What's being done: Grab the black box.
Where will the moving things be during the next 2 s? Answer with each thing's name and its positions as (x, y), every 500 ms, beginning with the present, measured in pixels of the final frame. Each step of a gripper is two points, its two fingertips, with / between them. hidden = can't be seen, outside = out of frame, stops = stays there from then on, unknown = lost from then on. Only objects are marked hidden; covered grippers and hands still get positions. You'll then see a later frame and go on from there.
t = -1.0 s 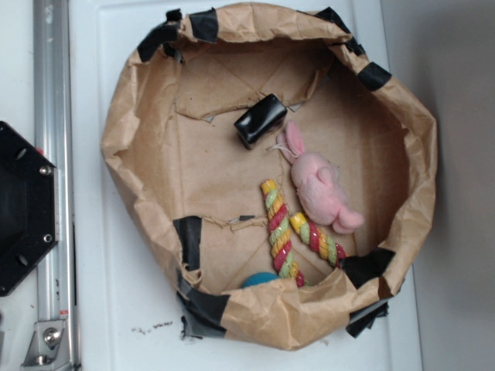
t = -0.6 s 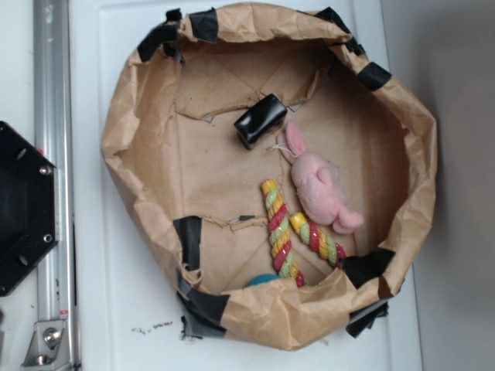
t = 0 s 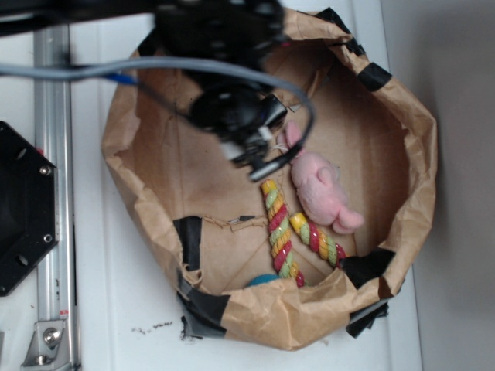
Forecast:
robot gripper: (252, 158)/(230, 101) (287, 171)/(260, 113) (285, 197)/(258, 139) (284, 224)/(273, 148) (292, 260)/(288, 151)

